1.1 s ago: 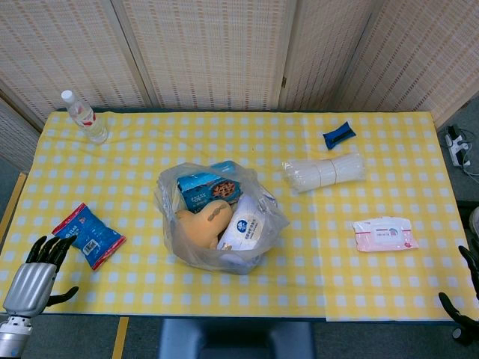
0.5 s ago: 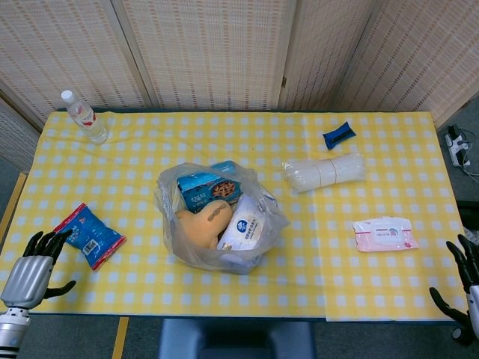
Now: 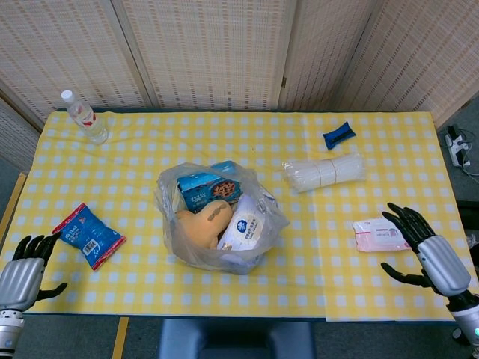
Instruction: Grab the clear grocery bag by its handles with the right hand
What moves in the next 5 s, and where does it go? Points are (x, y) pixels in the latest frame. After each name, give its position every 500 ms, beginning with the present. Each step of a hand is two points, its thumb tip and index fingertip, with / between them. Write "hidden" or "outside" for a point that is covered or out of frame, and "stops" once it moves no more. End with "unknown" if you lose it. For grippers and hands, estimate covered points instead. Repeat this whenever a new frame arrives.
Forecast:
left robot hand: (67, 284)/(61, 233) (65, 281)/(59, 230) (61, 279)/(52, 228) (59, 279)/(49, 228) (56, 278)/(45, 227) (54, 278)/(42, 227) (53, 278)/(40, 226) (51, 277)/(38, 226) (49, 278)/(35, 226) (47, 278)/(32, 226) (46, 279)/(30, 227)
right robot hand: (382, 264)/(382, 213) (341, 253)/(326, 199) (316, 255)/(293, 202) (293, 256)/(266, 205) (271, 257)/(242, 206) (259, 259)/(228, 207) (250, 263)/(219, 209) (237, 261)/(207, 207) (223, 259)/(192, 206) (207, 258)/(177, 205) (190, 256)/(159, 202)

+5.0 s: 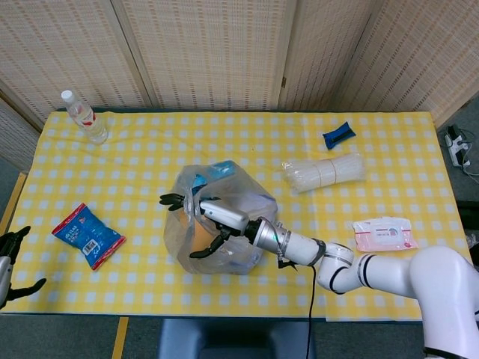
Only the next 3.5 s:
clear plastic grocery bag with groceries: (219, 218) (219, 218) (218, 220) (216, 220) (216, 220) (216, 217) (209, 216) (205, 245)
left robot hand: (46, 279)/(30, 227) (43, 279)/(26, 226) (39, 277)/(21, 225) (38, 279)/(19, 225) (37, 279)/(18, 226) (37, 279)/(17, 226) (38, 280)/(18, 227) (39, 283)/(20, 230)
right robot hand: (190, 256)/(159, 202) (176, 256)/(146, 199) (162, 254)/(133, 195) (163, 244)/(130, 190) (167, 228)/(129, 185) (187, 208)/(168, 187) (199, 204)/(177, 193) (169, 214)/(165, 221)

